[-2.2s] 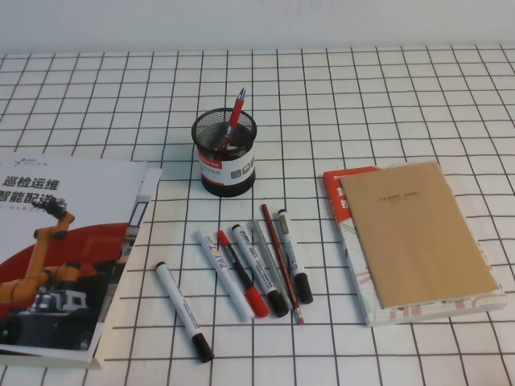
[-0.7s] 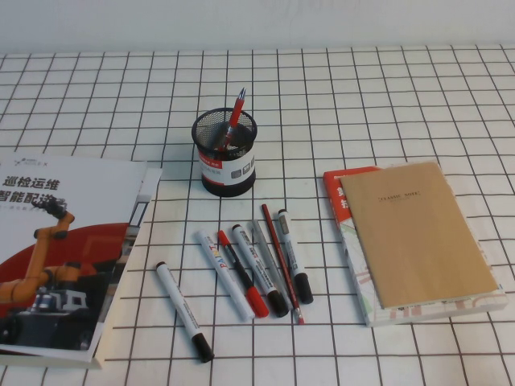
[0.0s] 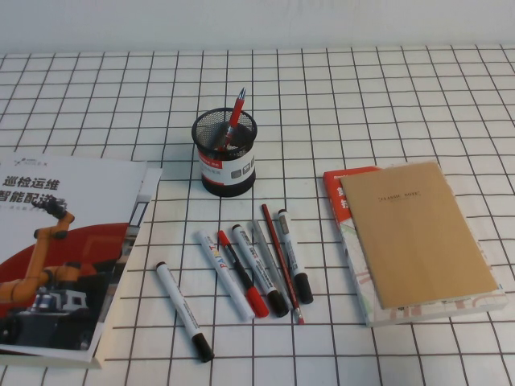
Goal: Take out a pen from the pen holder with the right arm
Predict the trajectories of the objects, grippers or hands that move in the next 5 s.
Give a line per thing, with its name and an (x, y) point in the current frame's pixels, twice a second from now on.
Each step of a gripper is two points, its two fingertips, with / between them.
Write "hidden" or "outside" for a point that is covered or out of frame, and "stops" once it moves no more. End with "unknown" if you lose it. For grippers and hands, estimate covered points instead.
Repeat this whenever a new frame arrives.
red retractable pen: (229, 133) (229, 133) (229, 133) (229, 133) (229, 133) (229, 133) (229, 133) (229, 133) (229, 133) (230, 129) (229, 115)
black robot gripper: outside outside (288, 164)/(299, 137) (249, 137)/(252, 102) (224, 127)/(230, 99) (219, 121)/(226, 97) (218, 116)/(228, 96) (215, 114)/(225, 96) (214, 110)/(230, 92) (214, 106)/(232, 88) (210, 89)/(229, 70)

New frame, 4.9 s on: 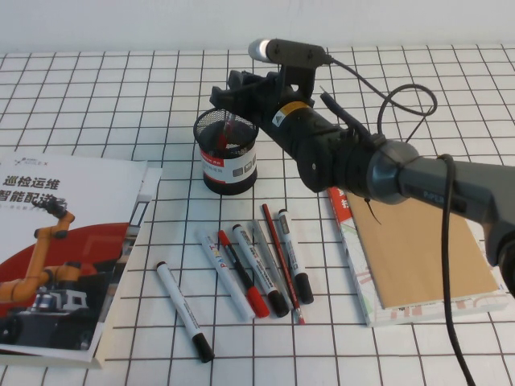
red retractable pen: (230, 121) (226, 94) (254, 138) (240, 245) (210, 285) (205, 290) (189, 297) stops
black robot gripper: (212, 97)/(231, 79) (202, 56)/(220, 33) (211, 75)/(231, 64) (184, 178)/(207, 175) (149, 232)/(172, 241) (150, 242)/(172, 249) (167, 239)/(185, 248) (226, 232)/(241, 239) outside outside outside

